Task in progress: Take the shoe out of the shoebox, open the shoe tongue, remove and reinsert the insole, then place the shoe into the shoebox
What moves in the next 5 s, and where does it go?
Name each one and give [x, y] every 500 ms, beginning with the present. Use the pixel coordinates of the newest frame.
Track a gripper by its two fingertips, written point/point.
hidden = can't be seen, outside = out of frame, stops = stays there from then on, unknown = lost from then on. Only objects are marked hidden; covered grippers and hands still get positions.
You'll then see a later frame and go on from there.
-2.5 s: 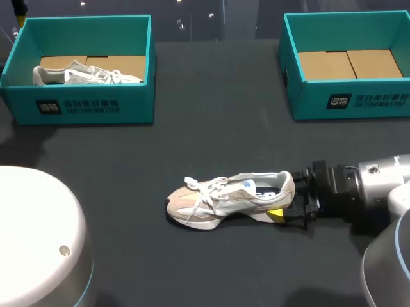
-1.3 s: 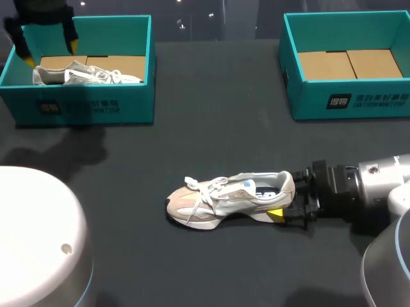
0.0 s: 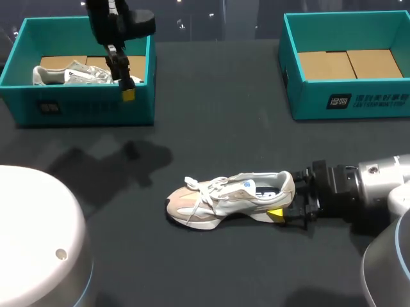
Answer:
robot's left gripper: [119, 81]/[129, 99] [140, 104]/[163, 121] [166, 141]/[203, 151] [180, 149]/[218, 157] [200, 167]/[239, 167] [218, 175]/[256, 175] [226, 180]/[261, 182] [228, 184]/[262, 188] [227, 186]/[259, 193] [230, 185]/[249, 191] [240, 188]/[242, 188]

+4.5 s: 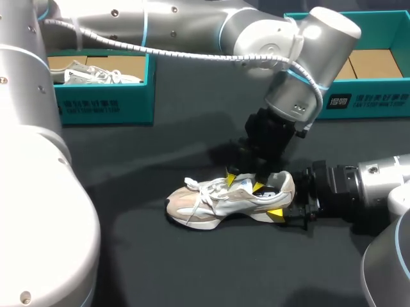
robot's left gripper: [230, 185]/[249, 191] [240, 188]/[242, 188] [220, 181]/[222, 181] [188, 187]/[190, 187] [170, 205]/[178, 204] [163, 201]/[188, 199] [189, 174]/[216, 176] [223, 157]/[224, 158] [229, 154]/[229, 154] [240, 162]/[240, 162] [259, 172]/[259, 172]

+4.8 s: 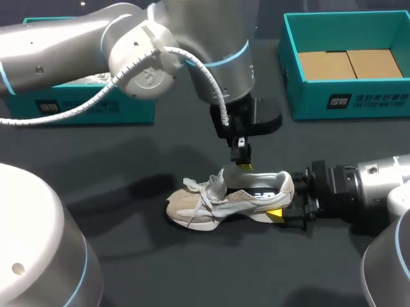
blue and black insole: [231, 201] [231, 201] [231, 201] [231, 201] [231, 201] [231, 202] [231, 202] [231, 201] [231, 197] [233, 192] [240, 187]
robot's left gripper: [246, 168]/[246, 168] [267, 175]/[267, 175] [266, 189]/[266, 189] [258, 200]/[258, 200] [241, 205]/[241, 206] [241, 203]/[240, 214] [241, 200]/[242, 211] [241, 202]/[241, 203] [240, 197]/[241, 198] [238, 186]/[238, 186] [251, 181]/[251, 182]

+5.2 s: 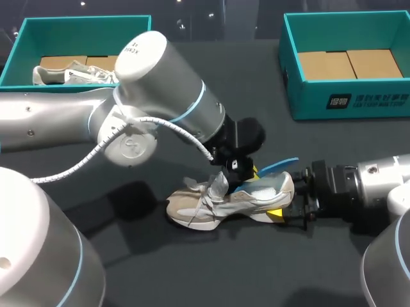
blue and black insole: [243, 185] [247, 188] [247, 189] [249, 186] [255, 181] [274, 171] [279, 162] [277, 140] [272, 126] [264, 114] [249, 112]
robot's left gripper: [255, 179]/[256, 180] [262, 168]/[265, 186] [265, 172]/[268, 189] [267, 173]/[270, 186] [276, 175]/[277, 177] [295, 166]/[295, 168] [306, 156]/[307, 157] [298, 132]/[299, 133] [300, 108]/[300, 109] [284, 98]/[284, 99] [264, 92]/[264, 93]

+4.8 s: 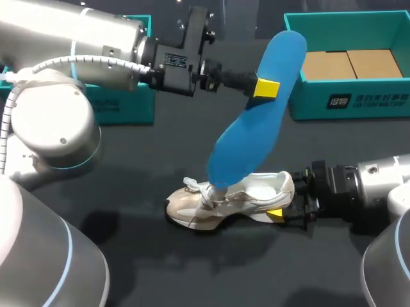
blue and black insole: [256, 113] [238, 112] [217, 128] [213, 134] stops
robot's left gripper: [276, 90]/[277, 90] [254, 91]/[254, 91] [233, 105]/[234, 105] [224, 110]/[223, 111] [228, 114]/[228, 114] stops
robot's right gripper: [268, 214]/[267, 188] [268, 214]/[267, 188] [268, 214]/[267, 188] [268, 214]/[267, 188] [268, 214]/[267, 188] [274, 216]/[274, 187] [294, 217]/[295, 188] [299, 214]/[300, 185] [302, 211]/[305, 180] [294, 210]/[295, 178] [292, 209]/[293, 177]

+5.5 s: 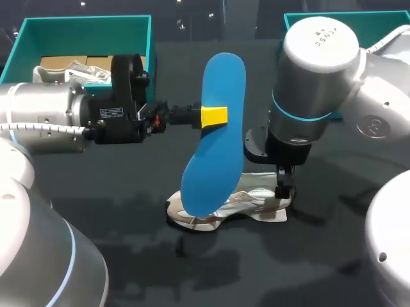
beige and white sneaker: [231, 201] [231, 201] [231, 201] [230, 198] [228, 192] [231, 189] [234, 181] [234, 170] [238, 166] [238, 173] [235, 180]
robot's right gripper: [279, 198]/[278, 166] [261, 189]/[258, 157] [250, 190]/[247, 164] [248, 187]/[247, 180] [249, 184]/[249, 182] [252, 176]/[252, 175] [251, 174]/[251, 173] [256, 169]/[257, 168] [256, 174]/[258, 174] [256, 184]/[257, 184] [249, 191]/[250, 191]

